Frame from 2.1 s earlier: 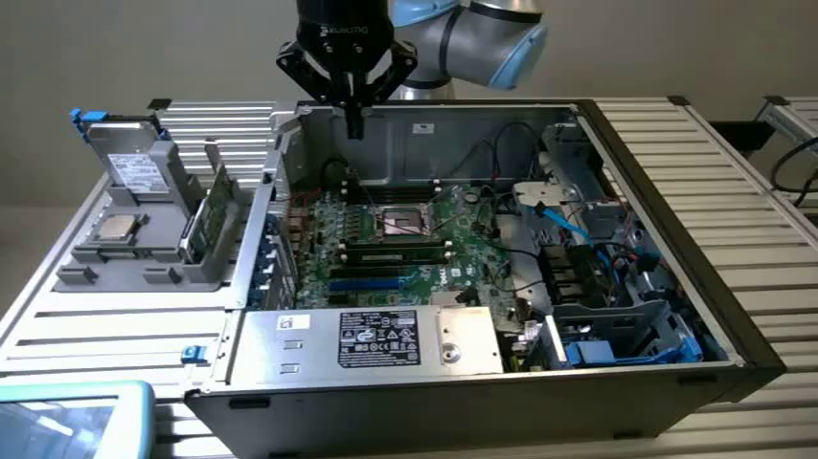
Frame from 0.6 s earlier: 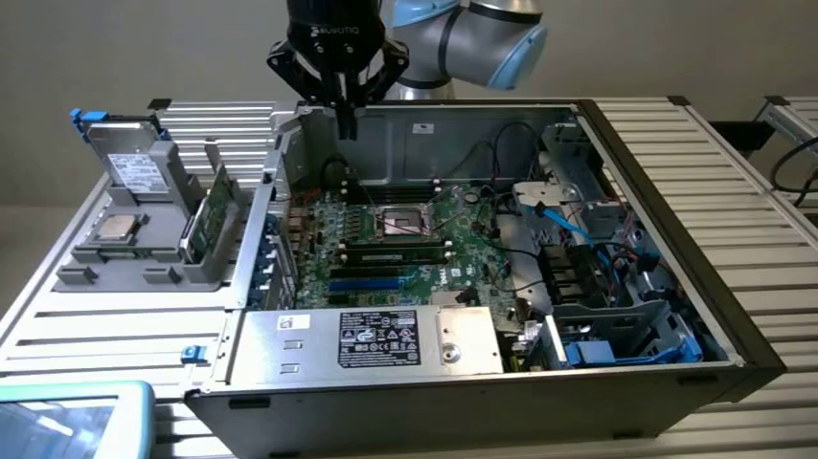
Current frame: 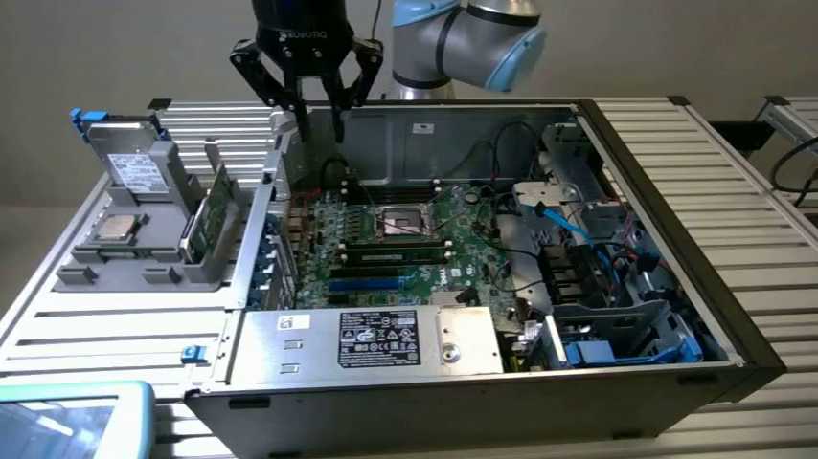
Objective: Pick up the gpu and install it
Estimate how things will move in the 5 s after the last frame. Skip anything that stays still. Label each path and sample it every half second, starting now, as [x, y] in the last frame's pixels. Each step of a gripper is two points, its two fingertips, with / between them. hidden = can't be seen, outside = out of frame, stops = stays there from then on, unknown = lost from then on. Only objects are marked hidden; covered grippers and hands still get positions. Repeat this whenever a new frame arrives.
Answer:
gripper: [334, 136]/[308, 136] [318, 140]/[282, 140] [305, 140]/[254, 140] [286, 141]/[233, 141] [265, 143]/[216, 143] [241, 149]/[204, 148] [222, 153]/[189, 153] [206, 157]/[173, 157] [191, 159]/[159, 159] stops

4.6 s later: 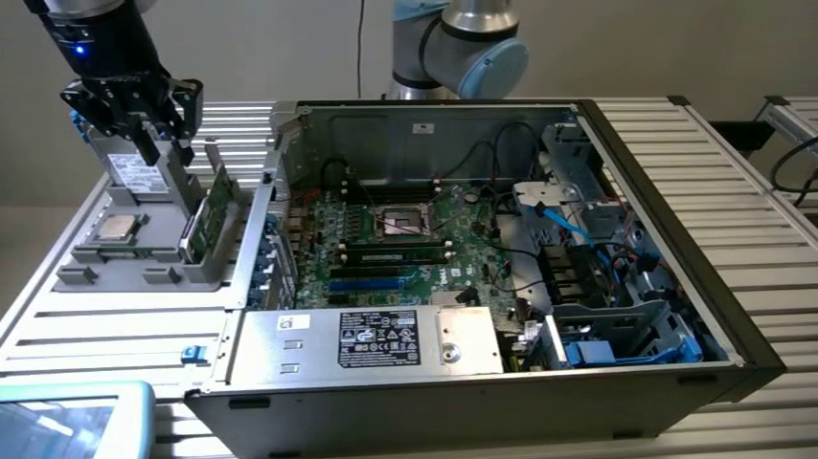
gripper: [187, 160]/[155, 160] [187, 160]/[155, 160] [187, 160]/[155, 160] [188, 164]/[157, 164] [192, 173]/[161, 173] [196, 177]/[165, 177] [200, 180]/[169, 180] [202, 184]/[173, 184] [204, 188]/[175, 188] [207, 193]/[178, 193] [209, 198]/[180, 198]

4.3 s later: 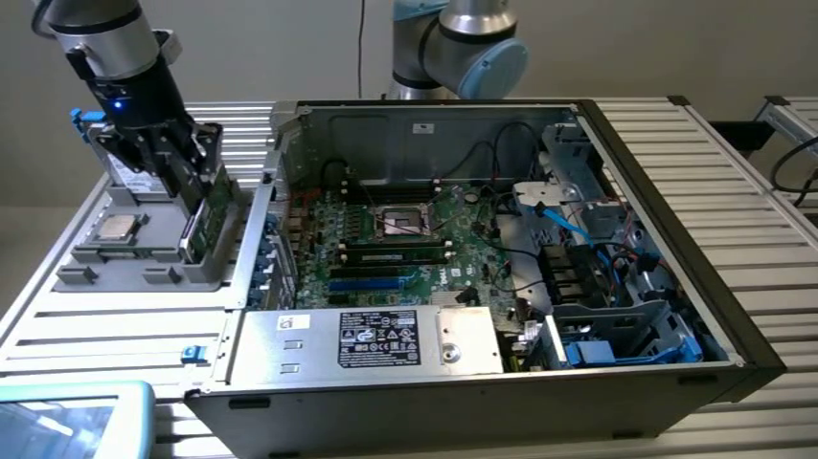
gripper: [206, 191]/[177, 191] [208, 196]/[179, 196] [210, 201]/[181, 201] [213, 209]/[185, 208] [215, 209]/[187, 209] [217, 209]/[189, 209] [216, 210]/[188, 210] [215, 210]/[190, 210] [209, 211]/[196, 211] stops

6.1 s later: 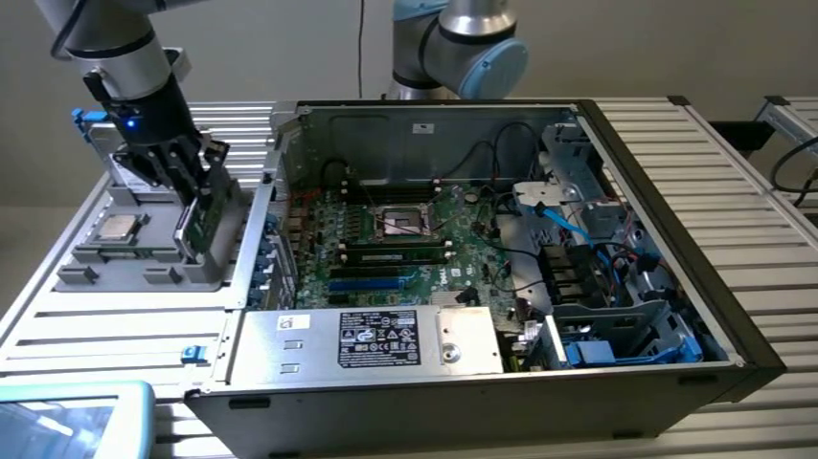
green graphics card with black cooler: [203, 208] [197, 197] [191, 185] [185, 173] [178, 158] [170, 141] [162, 124] [154, 106] [146, 86] [135, 66] [134, 62]
gripper: [206, 204]/[193, 204] [200, 191]/[187, 191] [194, 178]/[180, 178] [188, 163]/[173, 163] [181, 148]/[166, 148] [174, 132]/[159, 132] [166, 115]/[150, 114] [158, 96]/[142, 96] [149, 76]/[132, 76] [140, 54]/[122, 54] [136, 47]/[118, 47]

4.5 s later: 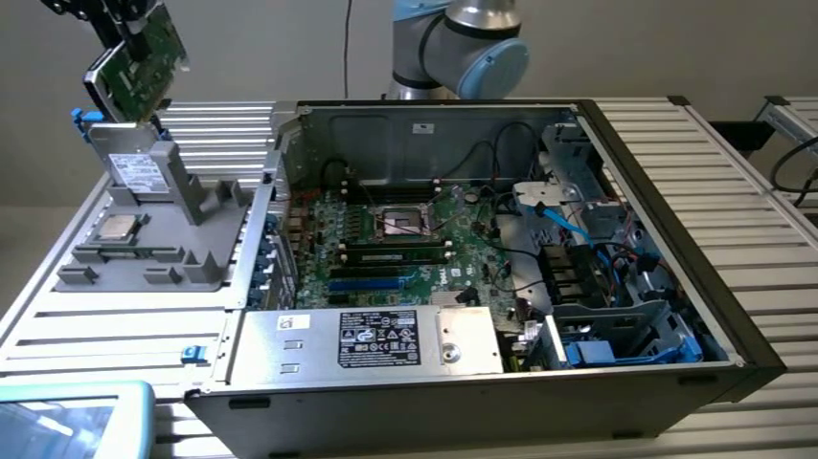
gripper: [140, 54]/[122, 54] [136, 47]/[118, 47] [136, 46]/[118, 47] [135, 46]/[116, 47] [135, 46]/[116, 48] [135, 47]/[115, 49] [135, 49]/[116, 52] [134, 49]/[115, 53] [132, 47]/[113, 52] [129, 42]/[110, 47] [126, 38]/[107, 43]

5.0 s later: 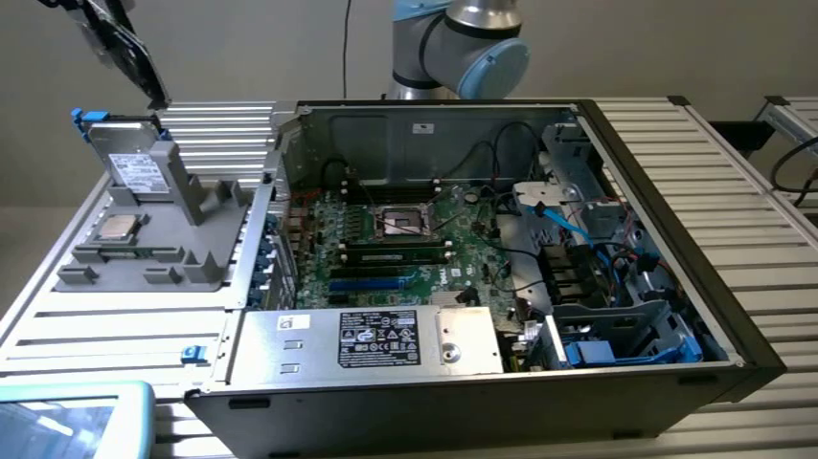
green graphics card with black cooler: [124, 56] [120, 53] [116, 50] [113, 48] [109, 47] [106, 46] stops

